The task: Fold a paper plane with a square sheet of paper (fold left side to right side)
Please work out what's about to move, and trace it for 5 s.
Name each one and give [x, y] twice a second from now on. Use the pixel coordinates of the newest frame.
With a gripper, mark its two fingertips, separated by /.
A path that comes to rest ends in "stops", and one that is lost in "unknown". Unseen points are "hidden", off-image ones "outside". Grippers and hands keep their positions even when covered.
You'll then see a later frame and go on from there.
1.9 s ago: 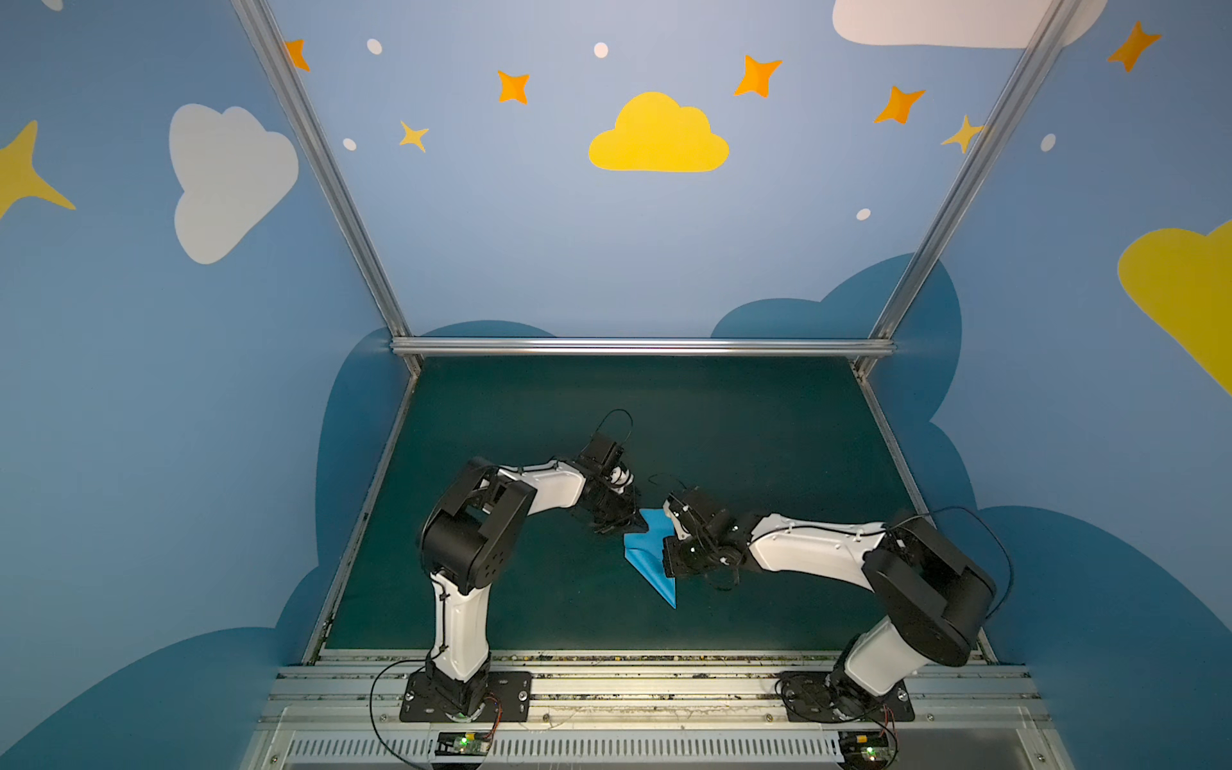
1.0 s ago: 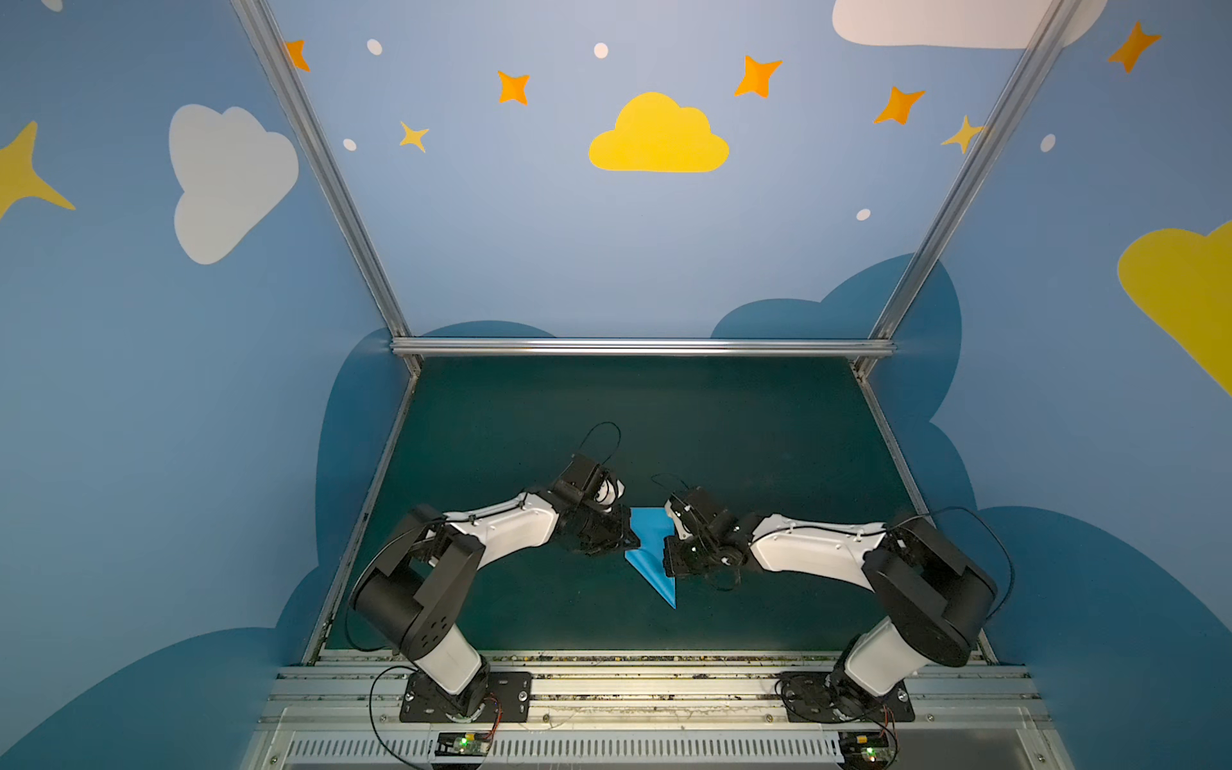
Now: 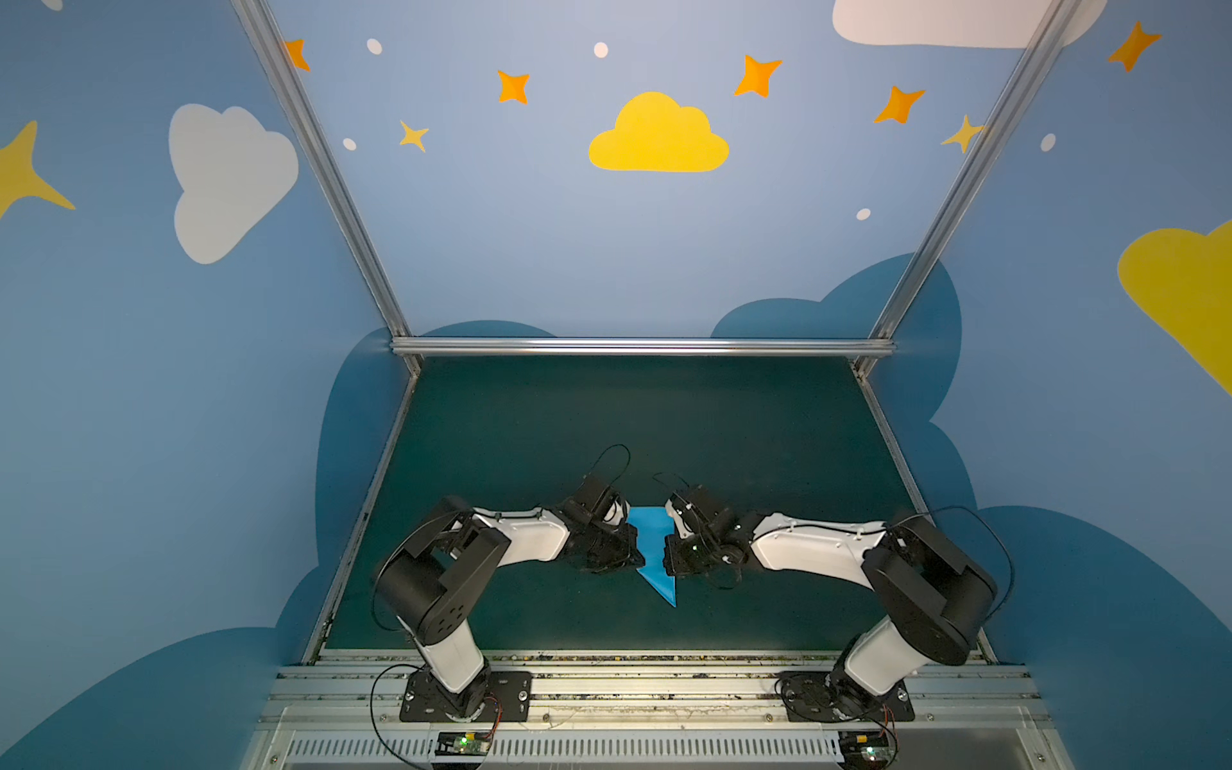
right gripper: [666, 570]/[668, 576] [664, 564]/[666, 571] [659, 565]/[663, 572] [654, 585]/[658, 591] [656, 579]/[660, 585] [656, 579]/[660, 585] [656, 579]/[660, 584] [653, 578]/[657, 584] [648, 582]/[652, 588] [654, 588]/[658, 595] [661, 594]/[665, 601]

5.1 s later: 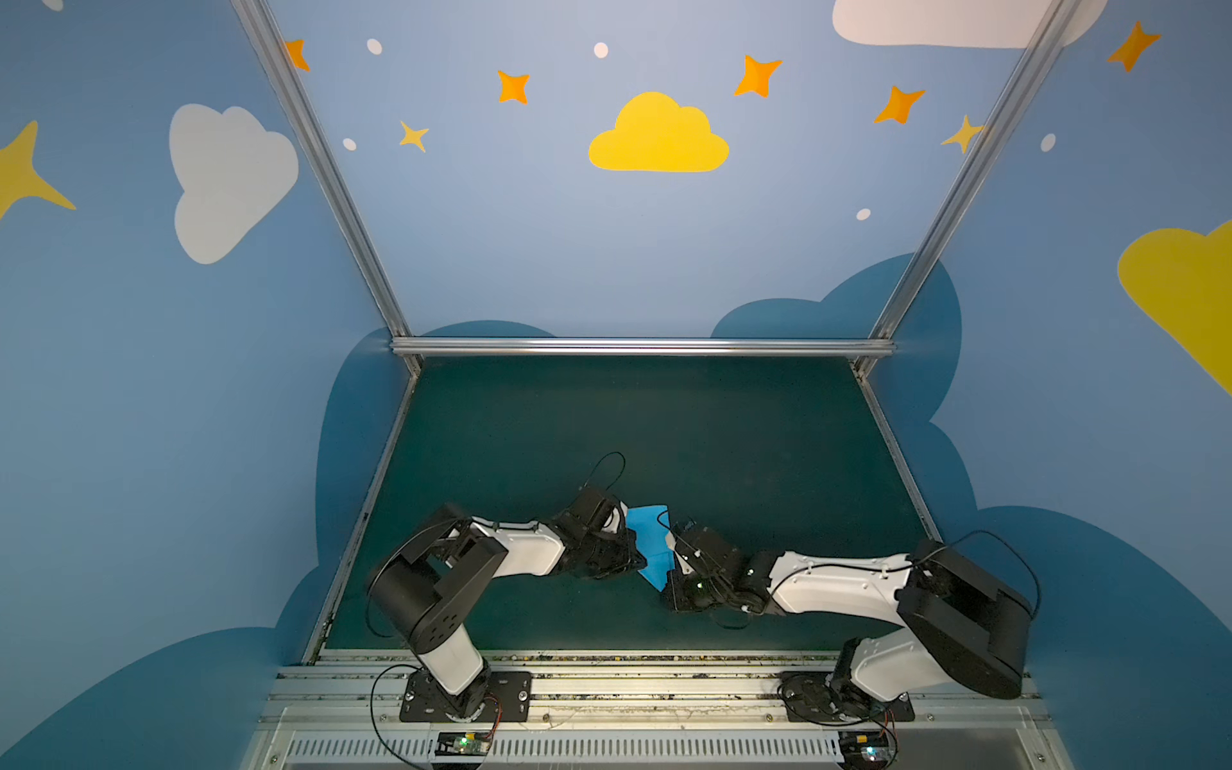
right gripper: [662, 595]/[666, 603] [701, 606]/[705, 614] [672, 579]/[676, 587] [656, 581]/[660, 589] [666, 586]/[670, 593] [683, 596]/[687, 603] [691, 601]/[695, 609] [668, 583]/[672, 591] [662, 582]/[666, 589] stops

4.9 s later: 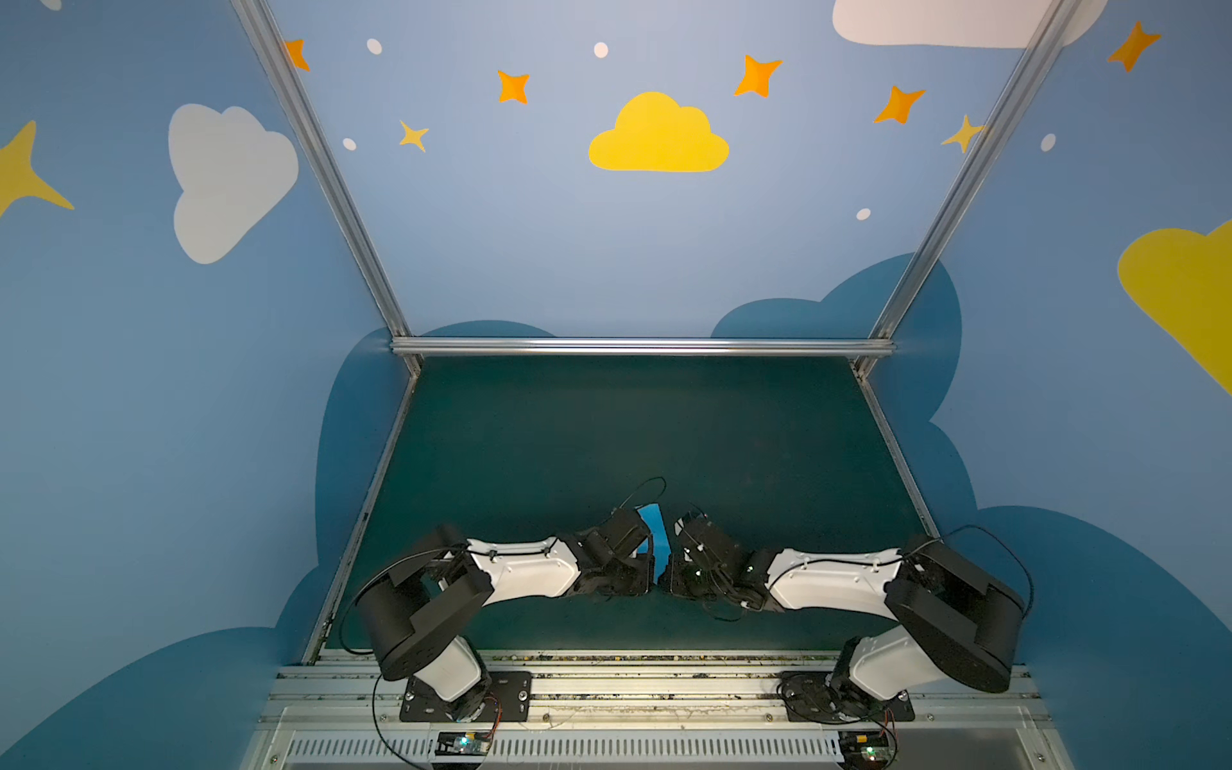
left gripper: [653, 585]/[649, 589] [654, 570]/[651, 574] [653, 573]/[649, 577] [642, 567]/[638, 570] [617, 561]/[613, 565] [612, 562]/[608, 566] [637, 567]/[633, 571] [646, 564]/[642, 568] [647, 564]/[643, 568] [641, 564]/[638, 568] [624, 512]/[621, 523]
right gripper: [658, 581]/[662, 587] [658, 581]/[662, 587] [658, 581]/[662, 587] [658, 581]/[662, 587] [658, 581]/[662, 587] [658, 581]/[662, 587] [660, 582]/[663, 588] [669, 589]/[673, 594] [682, 600]/[686, 607] [710, 608]/[714, 615] [700, 559]/[703, 568]

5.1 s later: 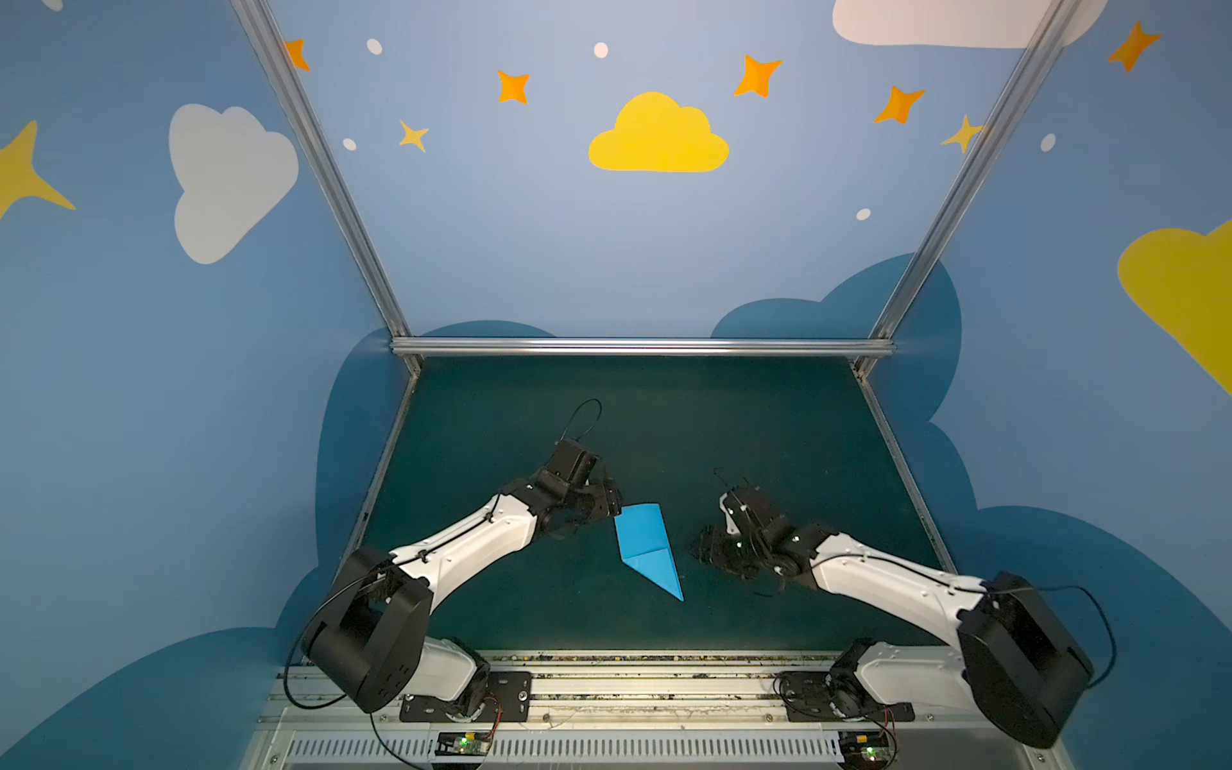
left gripper: [620, 501]/[618, 514] [606, 508]/[603, 527] [600, 525]/[598, 542] [596, 546]/[594, 561] [600, 554]/[597, 567] [624, 560]/[620, 571] [630, 561]/[626, 572] [634, 562]/[630, 571] [635, 560]/[631, 569] [633, 560]/[630, 569] [625, 566]/[623, 576]
right gripper: [697, 549]/[701, 558] [658, 512]/[662, 520] [640, 515]/[646, 522] [652, 521]/[658, 529] [669, 572]/[673, 580] [661, 565]/[665, 572] stops

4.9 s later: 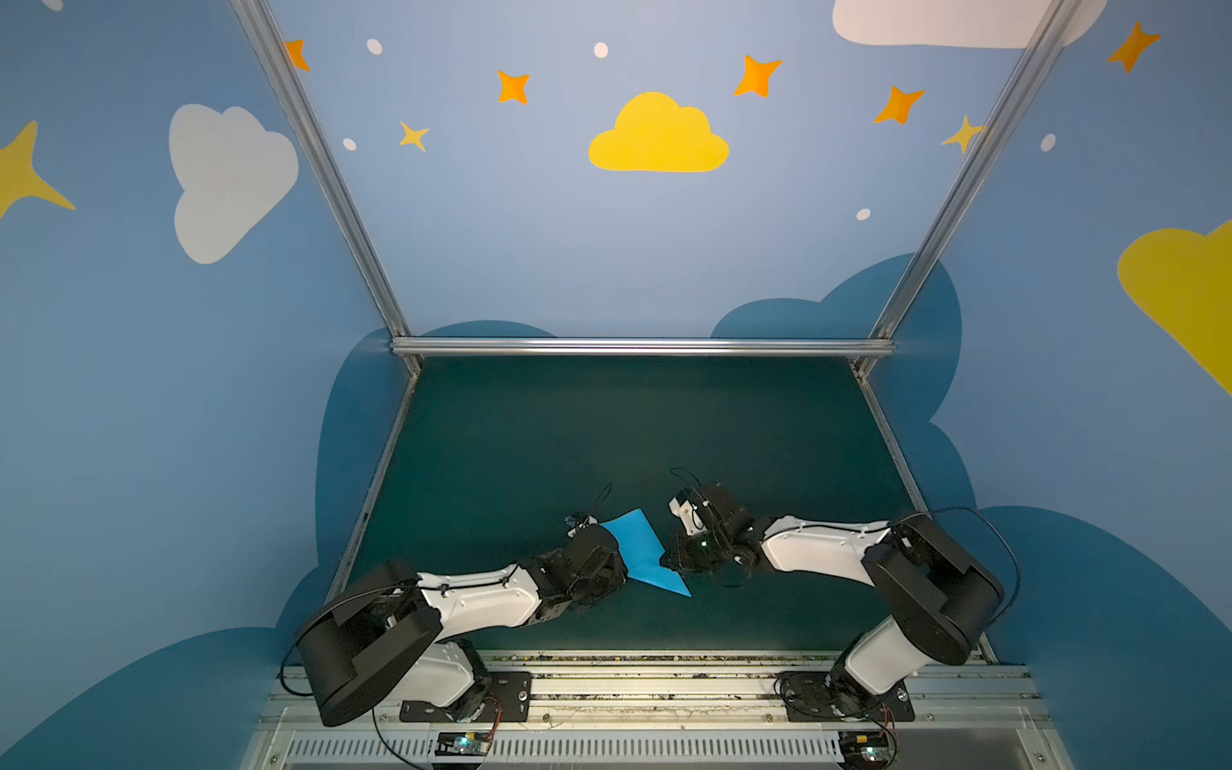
left gripper: [626, 566]/[624, 576] [621, 566]/[620, 576] [621, 564]/[618, 573] [622, 562]/[618, 569] [622, 560]/[618, 568] [622, 558]/[618, 566] [623, 555]/[619, 562] [625, 551]/[621, 557] [626, 549]/[622, 554] [628, 549]/[624, 554] [621, 528]/[620, 535]
right gripper: [660, 558]/[664, 566] [652, 568]/[665, 581] [642, 573]/[659, 594] [634, 576]/[651, 603] [638, 578]/[655, 606] [641, 579]/[658, 608] [641, 579]/[658, 608] [641, 579]/[658, 607] [641, 579]/[659, 607] [641, 579]/[660, 608] [651, 573]/[664, 595]

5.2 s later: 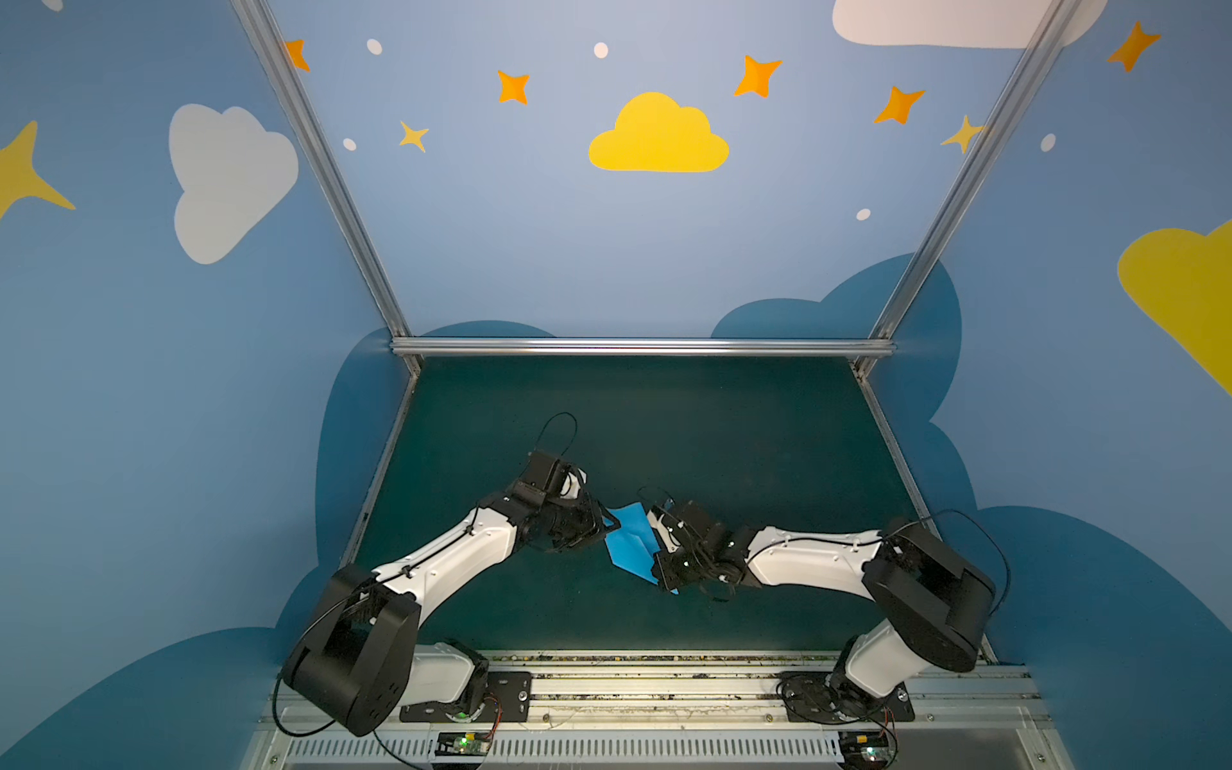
left gripper: [618, 520]/[618, 527] [616, 545]/[614, 551] [633, 547]/[629, 552] [646, 543]/[642, 547] [651, 541]/[647, 545] stops

